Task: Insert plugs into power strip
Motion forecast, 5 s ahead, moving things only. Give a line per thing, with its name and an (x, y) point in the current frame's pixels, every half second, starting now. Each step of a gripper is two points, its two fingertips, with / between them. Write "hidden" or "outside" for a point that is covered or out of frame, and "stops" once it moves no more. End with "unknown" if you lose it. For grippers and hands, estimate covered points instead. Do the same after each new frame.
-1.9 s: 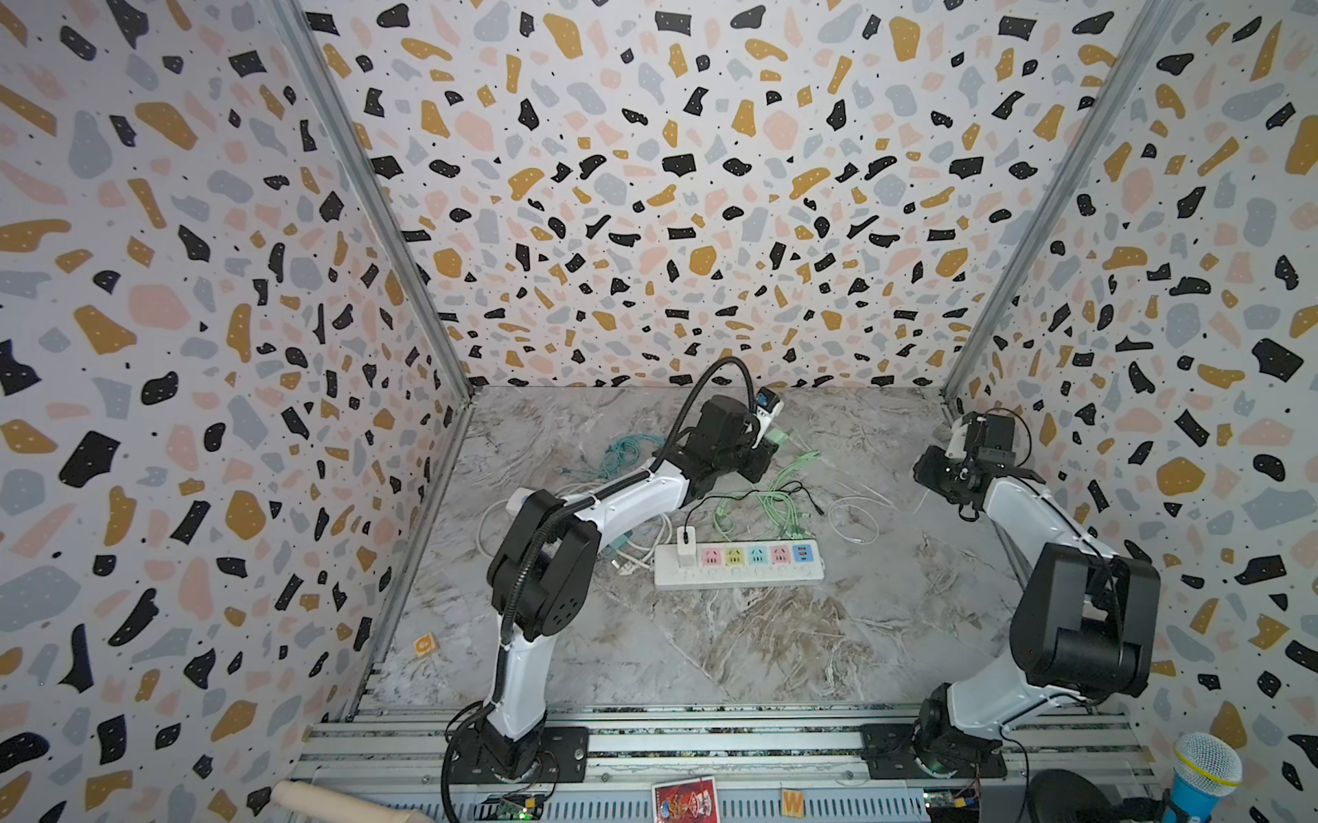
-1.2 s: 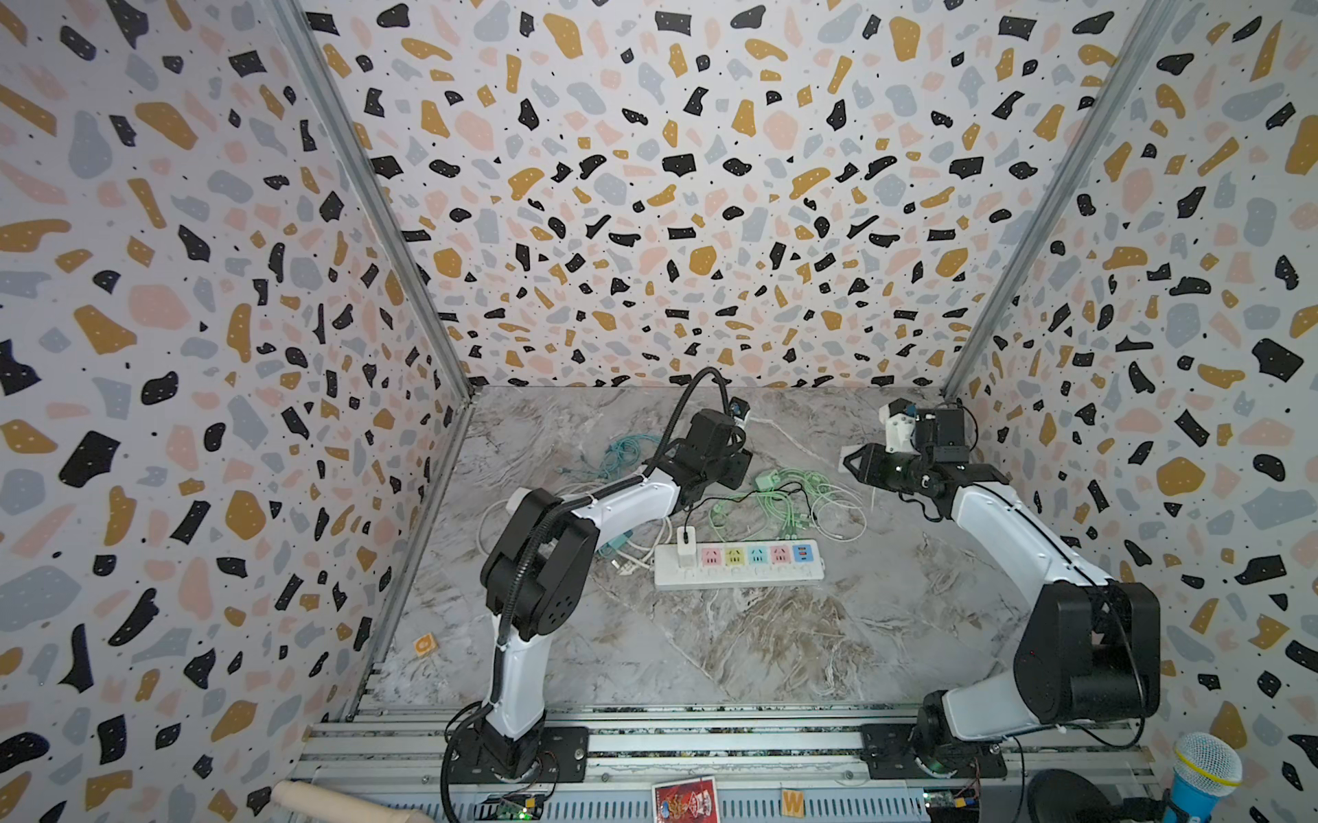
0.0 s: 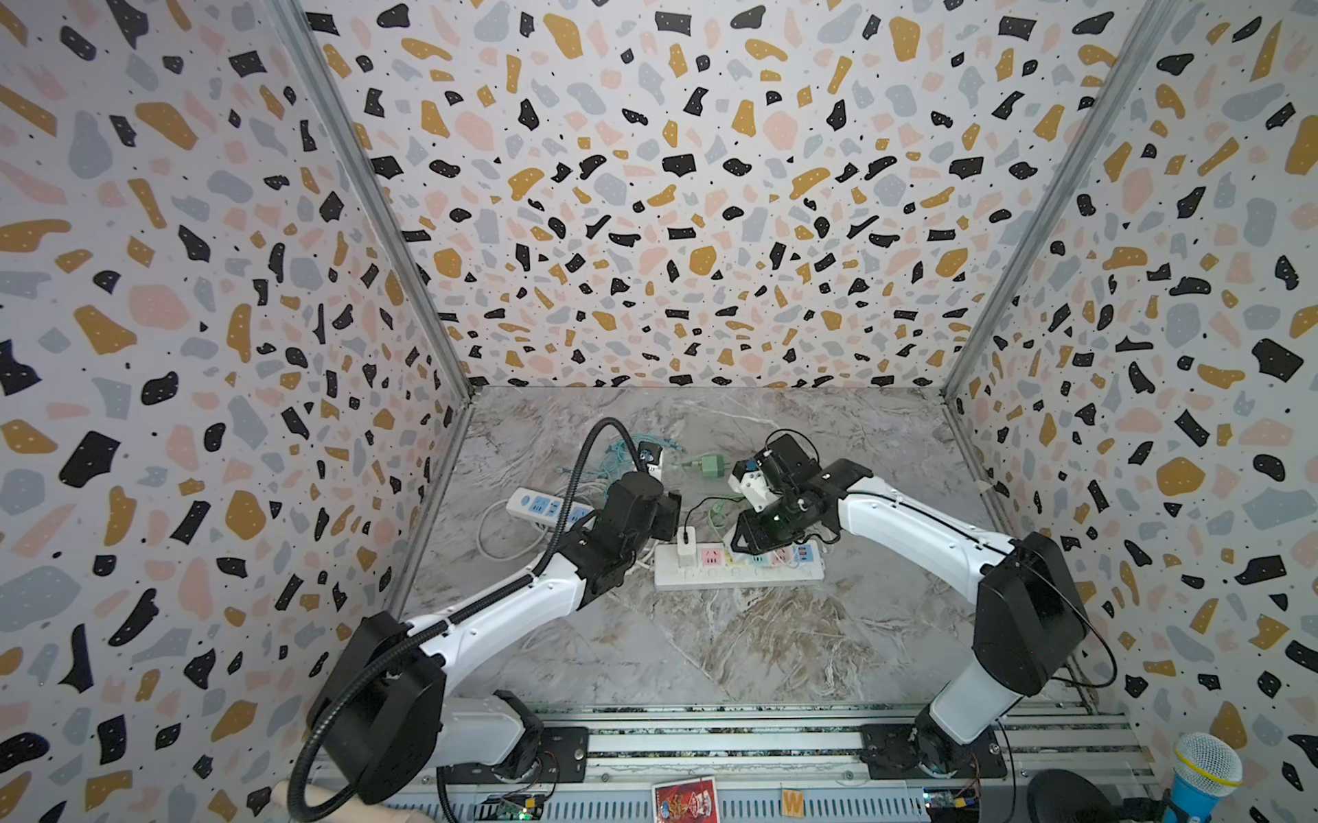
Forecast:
robot's left gripper: (643, 486)/(677, 493) (617, 505)/(653, 506) (605, 509)/(644, 509) (602, 511)/(642, 510) (595, 514)/(636, 513) (591, 511)/(633, 510) stops
robot's right gripper: (734, 547)/(746, 543) (721, 563)/(734, 559) (714, 558)/(727, 555) (714, 562)/(728, 559) (711, 563)/(724, 560) (712, 563)/(726, 559) (711, 562)/(726, 559) (710, 563)/(724, 561) (709, 562)/(724, 561) (708, 567)/(723, 566) (696, 529)/(720, 527)

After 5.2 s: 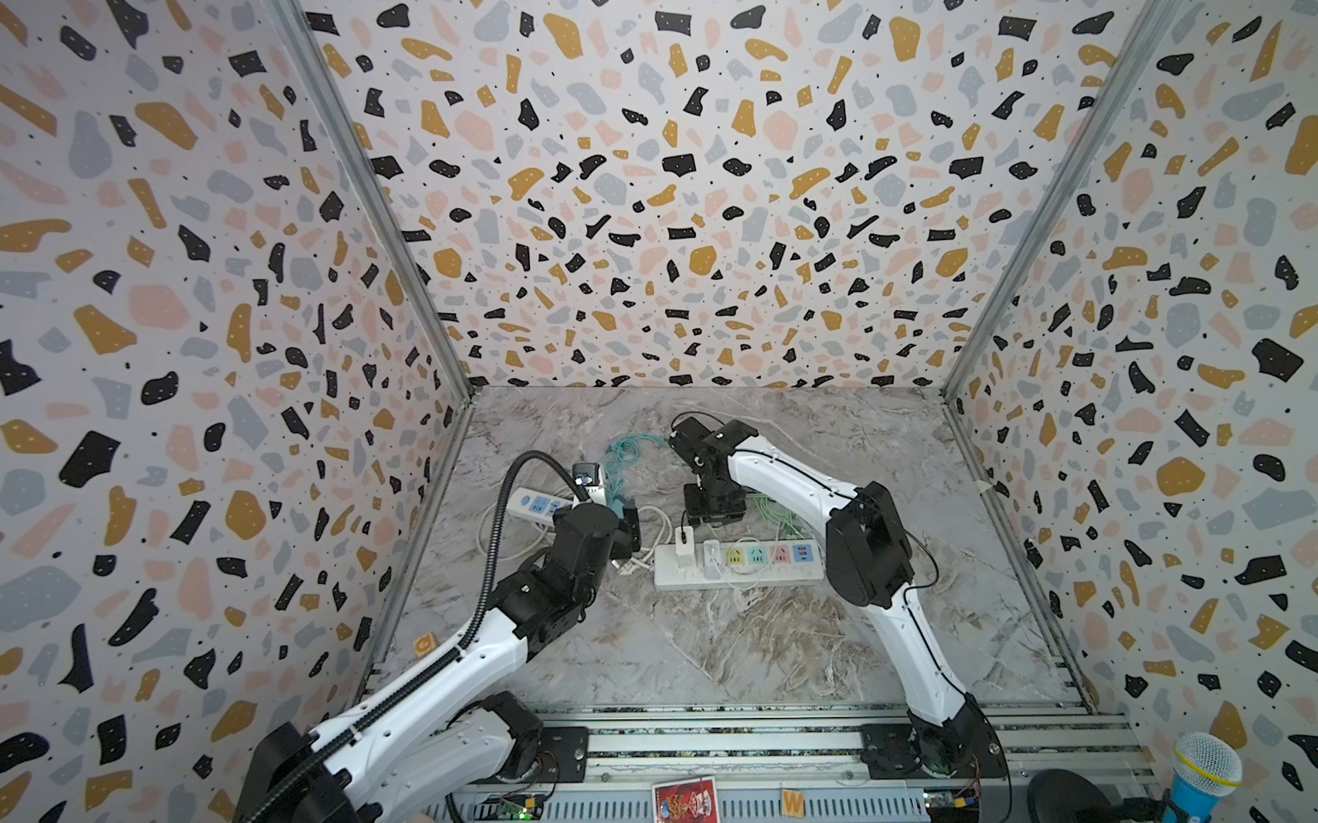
robot's left gripper: (585, 503)/(630, 503) (597, 496)/(640, 496) (634, 515)/(672, 520) (643, 478)/(683, 483) (691, 439)/(730, 450) (734, 434)/(769, 449) (746, 436)/(774, 455) (753, 453)/(775, 475) (755, 460)/(776, 483) stops
robot's right gripper: (694, 526)/(719, 524) (707, 531)/(734, 528) (752, 512)/(778, 514) (814, 472)/(837, 479) (833, 444)/(852, 453) (825, 449)/(840, 458) (818, 449)/(831, 458) (844, 435)/(857, 444) (848, 444)/(861, 454) stops

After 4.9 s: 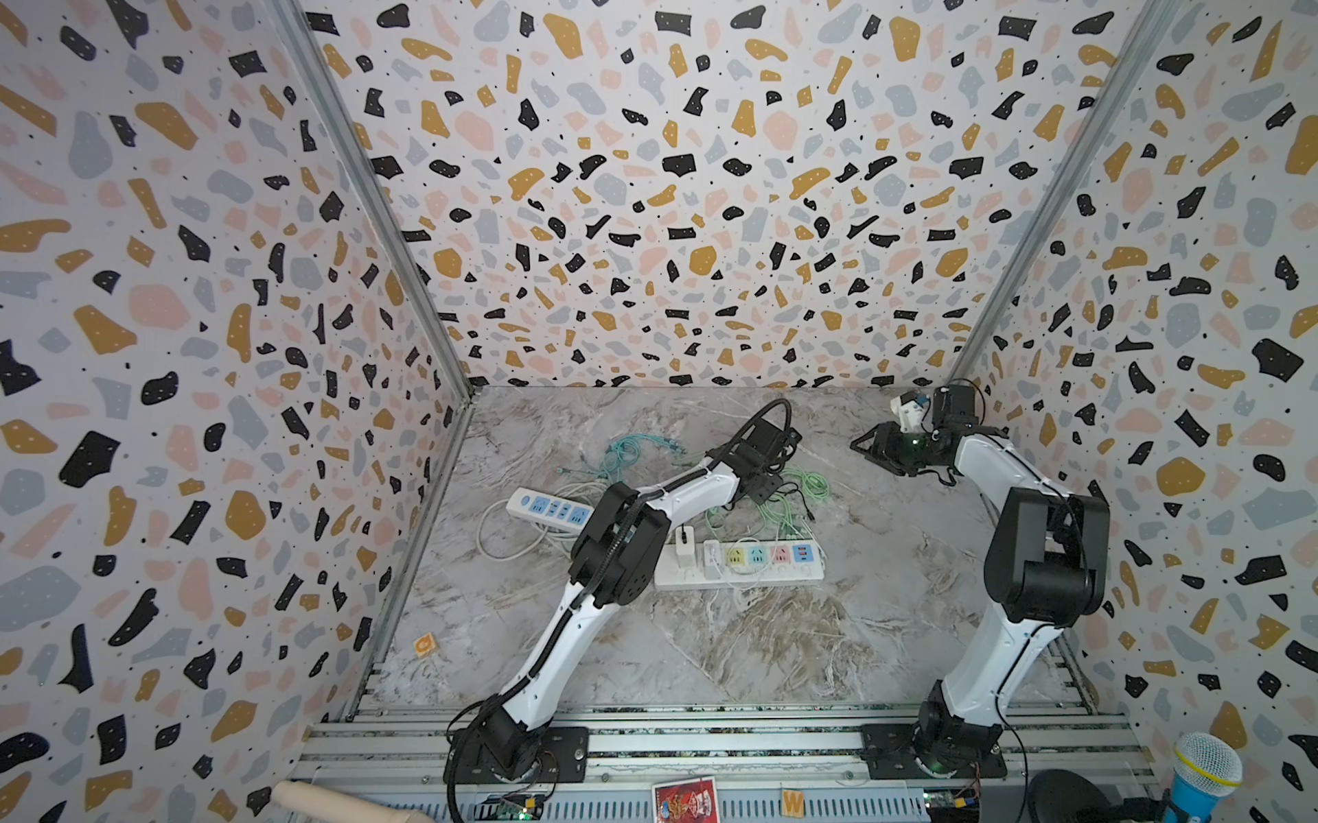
green plug: hidden hidden (800, 466) (819, 474) (824, 468) (848, 439) (872, 443) (854, 458) (840, 469) stops
robot's left gripper: (755, 467)/(771, 483) (762, 463)/(770, 471) (789, 451)/(798, 459) (824, 469)/(832, 479) (812, 477)/(820, 487) (866, 428)/(874, 440) (868, 456)/(876, 467) (837, 474)/(846, 484) (832, 469)/(842, 479) (827, 479)/(836, 489) (824, 479)/(833, 490)
robot's right gripper: (852, 444)/(865, 454) (854, 442)/(867, 452) (864, 437)/(878, 446) (828, 456)/(840, 464) (826, 472)/(842, 480) (882, 464)/(899, 474) (884, 477)/(900, 488) (863, 496)/(881, 505) (867, 477)/(890, 487) (834, 471)/(850, 477) (840, 465)/(860, 470)

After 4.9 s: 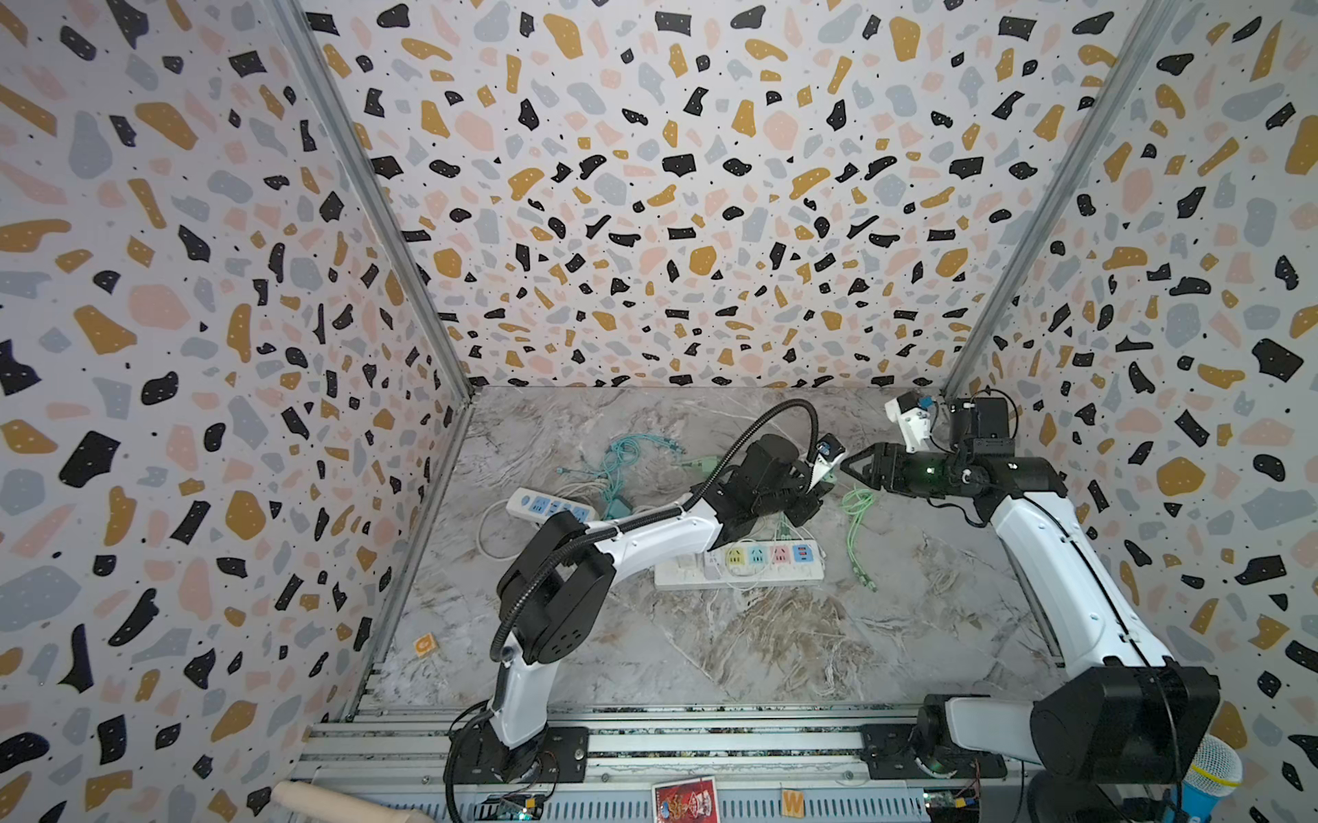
green plug: (836, 475) (836, 478) (832, 484) (828, 492) (824, 500) (821, 508) (816, 516) (810, 523) stops
robot's left gripper: (825, 477)/(834, 488) (824, 478)/(832, 490) (822, 482)/(830, 494) (819, 487)/(825, 500) (815, 500)/(820, 513) (810, 505)/(814, 519) (809, 504)/(813, 519) (809, 506)/(813, 521) (799, 454)/(809, 480) (770, 466)/(782, 490) (762, 465)/(776, 489)
robot's right gripper: (841, 465)/(860, 471) (827, 472)/(846, 477) (815, 481)/(834, 485) (809, 487)/(827, 491) (805, 500)/(819, 505) (803, 510)/(814, 513) (803, 511)/(811, 513) (804, 513)/(814, 516) (817, 521)/(834, 530) (801, 530)/(827, 536) (798, 516)/(823, 519)

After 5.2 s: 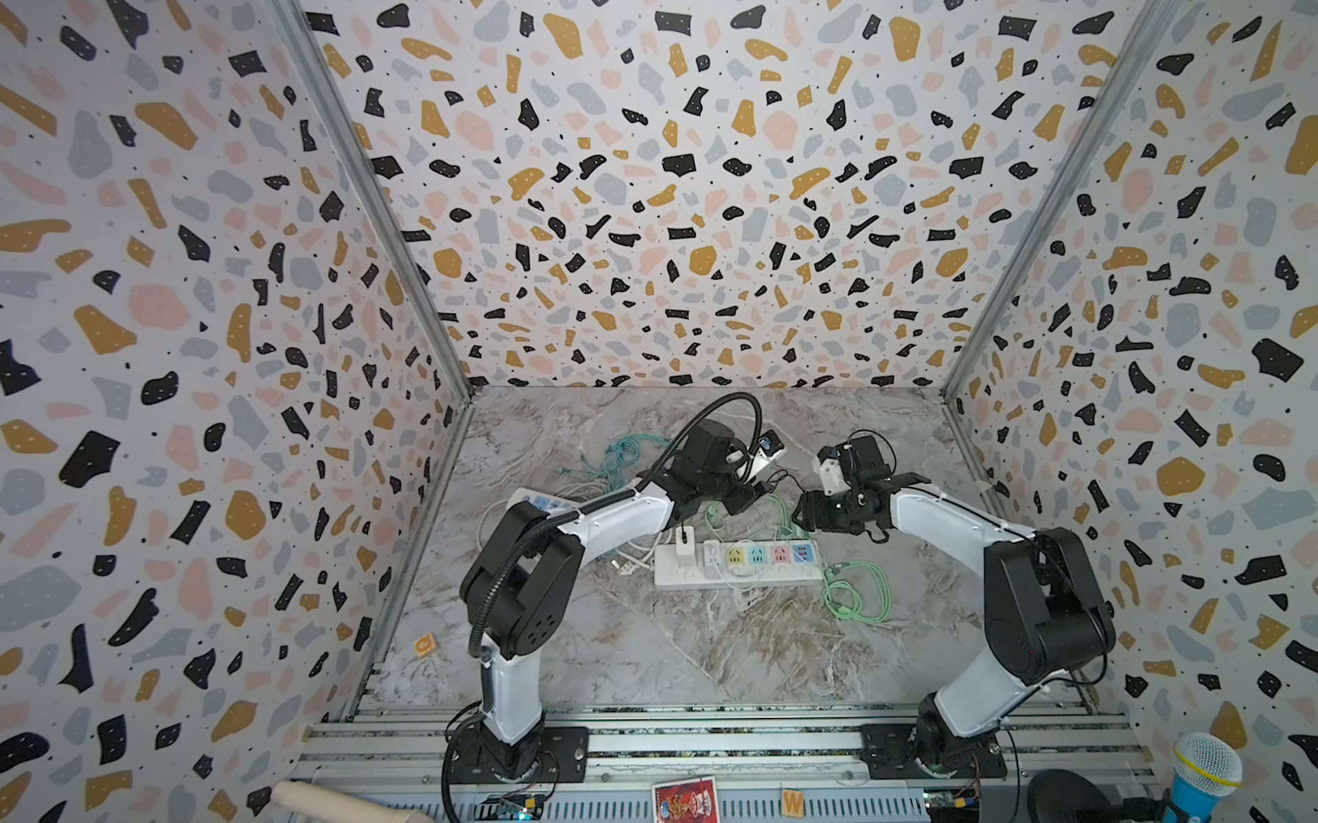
green plug: (799, 525) (799, 525) (797, 525) (796, 525) (795, 525) (795, 525) (795, 525) (795, 525) (798, 512) (803, 492) (798, 506)
robot's right gripper: (793, 518)/(818, 520) (794, 520)/(820, 520) (793, 531)/(819, 531) (792, 533)/(817, 533) (791, 532)/(814, 532) (790, 523)/(811, 522) (789, 524)/(811, 523) (789, 525)/(811, 524) (791, 527)/(809, 526) (795, 493)/(811, 494) (788, 508)/(802, 510)

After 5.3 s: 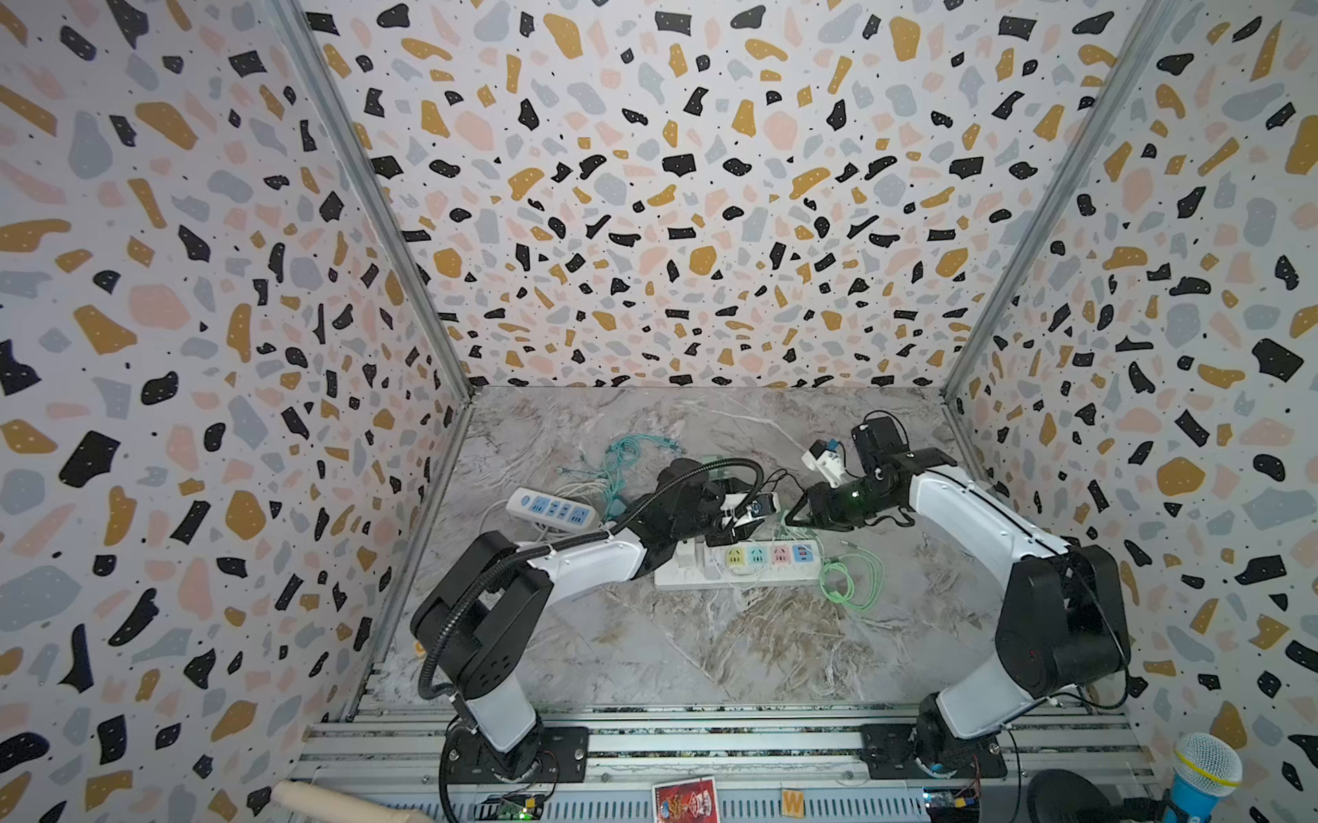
green plug: (795, 516) (795, 518) (795, 518) (799, 524) (804, 522) (804, 493) (799, 487) stops
robot's left gripper: (757, 491)/(763, 521) (786, 510)/(785, 539) (788, 516)/(786, 543) (790, 525)/(789, 539) (795, 523)/(795, 537) (804, 496)/(808, 509) (803, 492)/(808, 504) stops
robot's right gripper: (786, 522)/(800, 524) (779, 528)/(792, 529) (777, 528)/(789, 530) (777, 530)/(789, 532) (822, 492)/(843, 502) (822, 497)/(837, 499) (794, 504)/(810, 505) (798, 488)/(818, 492) (791, 484)/(809, 487) (786, 490)/(801, 492) (787, 495)/(801, 496)

